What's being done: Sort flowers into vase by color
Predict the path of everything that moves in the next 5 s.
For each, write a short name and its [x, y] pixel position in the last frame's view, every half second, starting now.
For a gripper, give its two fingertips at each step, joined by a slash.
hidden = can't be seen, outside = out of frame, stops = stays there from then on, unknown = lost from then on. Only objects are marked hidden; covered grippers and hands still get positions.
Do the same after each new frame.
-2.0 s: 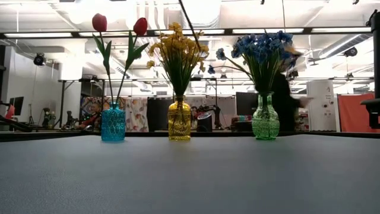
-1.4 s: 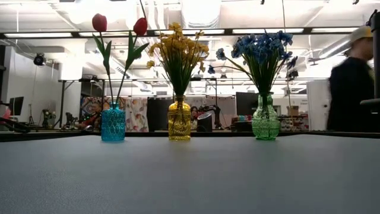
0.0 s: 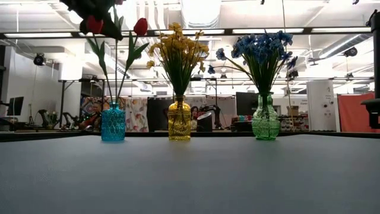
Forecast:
red tulip: [117, 39] [114, 36] [116, 36] [120, 43] [121, 49] [121, 50] [128, 67] stops
red tulip: [102, 58] [104, 58] [105, 57] [105, 58] [103, 58] [103, 58] [100, 57] [96, 53] stops
robot's left gripper: [122, 39]/[122, 39] [122, 35]/[122, 35] [120, 35]/[120, 35] [125, 42]/[125, 42] [124, 50]/[125, 49] [124, 49]/[126, 48] [117, 47]/[122, 44] [117, 0]/outside outside outside outside
robot's right gripper: outside outside outside outside outside outside outside outside outside outside outside/[253, 10]

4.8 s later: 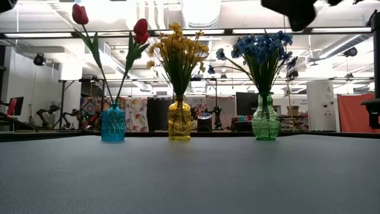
robot's left gripper: outside outside [26, 2]/[26, 2] [44, 21]/[44, 21] [67, 42]/[67, 42] [85, 62]/[85, 62] stops
robot's right gripper: outside/[262, 1] outside/[248, 3] outside/[257, 13] [279, 2]/[270, 17] outside/[289, 5] [288, 10]/[286, 20] [286, 13]/[285, 25] [286, 18]/[285, 29] [289, 19]/[282, 30] [297, 34]/[288, 42] [305, 46]/[295, 58]

